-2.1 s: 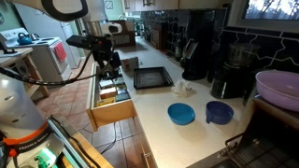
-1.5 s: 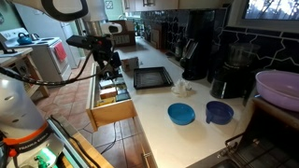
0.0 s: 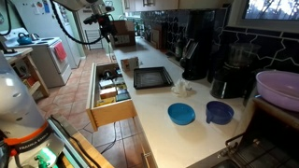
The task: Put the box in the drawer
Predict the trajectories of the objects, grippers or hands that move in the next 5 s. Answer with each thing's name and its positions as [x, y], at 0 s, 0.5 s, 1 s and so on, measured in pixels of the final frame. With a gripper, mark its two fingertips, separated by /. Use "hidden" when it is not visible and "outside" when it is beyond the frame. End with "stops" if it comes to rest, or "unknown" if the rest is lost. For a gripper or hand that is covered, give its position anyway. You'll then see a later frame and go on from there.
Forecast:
gripper: [117, 41]/[110, 42] [118, 40]/[111, 41] [121, 45]/[115, 45] [127, 53]/[122, 53] [132, 57]/[127, 57] [135, 59]/[130, 59] [134, 60]/[130, 59] [137, 60]/[133, 58] stops

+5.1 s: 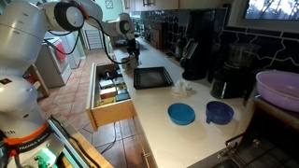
small white and orange box: [130, 63] [123, 66] [116, 69] [108, 72] [99, 80] [102, 85] [106, 89] [106, 90] [106, 91] [106, 92] [106, 93]
gripper: [138, 59]/[134, 59] [135, 58]/[131, 57] [128, 61]/[124, 60] [116, 68]/[114, 66] [107, 78]/[106, 75] [111, 83]/[111, 80] [114, 86]/[114, 83] stops

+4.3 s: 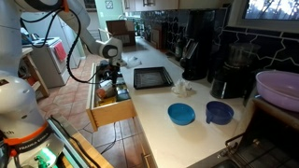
gripper: [114, 87]/[114, 82] [113, 87]/[113, 82] [117, 88]/[113, 83] [117, 92]/[111, 87] [116, 91]/[109, 87] [112, 86]/[107, 83] [107, 81]/[102, 79] [103, 81]/[99, 78] [100, 87]/[98, 85] [104, 90]/[104, 90] [106, 91]/[106, 91]

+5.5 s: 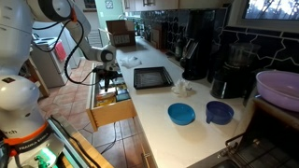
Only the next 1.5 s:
gripper: [107, 92]/[107, 92] [111, 84]/[110, 84] [115, 70]/[109, 69] [109, 55]/[99, 55]

